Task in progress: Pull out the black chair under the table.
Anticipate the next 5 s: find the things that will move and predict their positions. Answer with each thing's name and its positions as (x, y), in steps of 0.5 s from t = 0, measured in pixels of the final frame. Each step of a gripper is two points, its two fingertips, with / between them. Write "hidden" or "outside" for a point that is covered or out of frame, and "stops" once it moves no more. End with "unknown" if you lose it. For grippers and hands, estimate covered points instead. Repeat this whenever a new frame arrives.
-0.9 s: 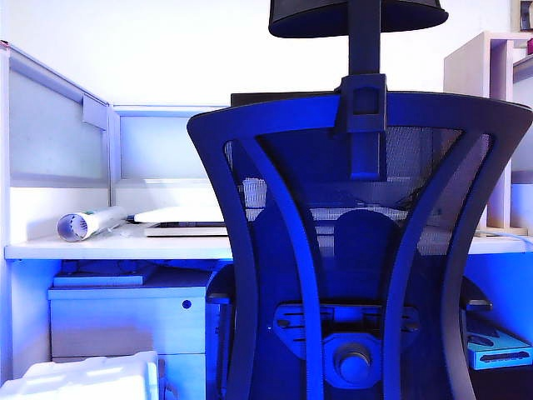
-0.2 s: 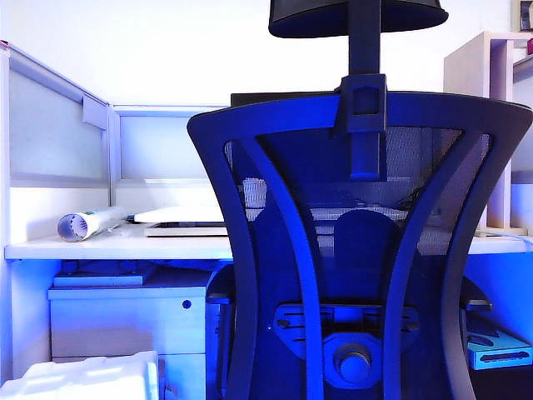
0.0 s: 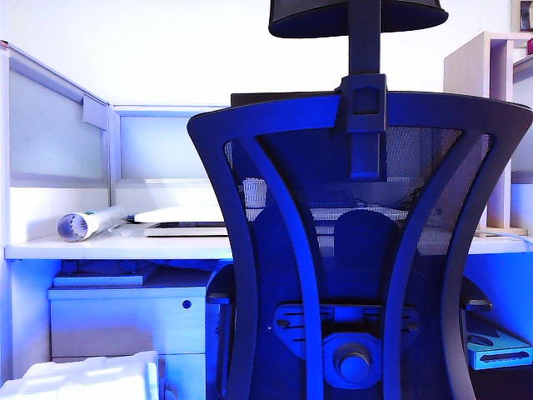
black mesh office chair: (353, 232) (353, 232) (353, 232) (353, 232) (353, 232) (353, 232) (353, 232) (354, 233) (355, 235) (357, 238) (365, 241)
robot's right gripper: outside outside outside outside (347, 8)/(387, 43) (342, 21)/(364, 39) (343, 20)/(359, 30) (338, 11)/(354, 21) outside outside outside

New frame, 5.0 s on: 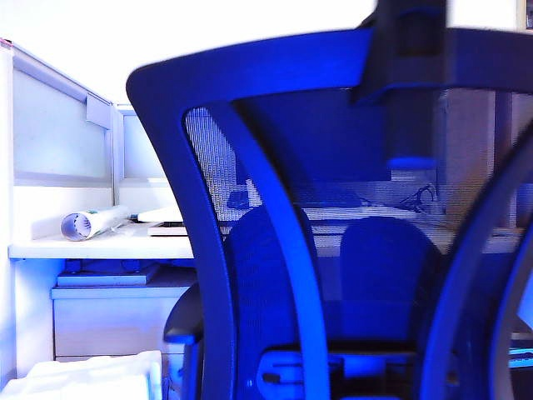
black mesh office chair: (366, 241) (369, 242) (371, 242) (378, 242) (381, 242) stops

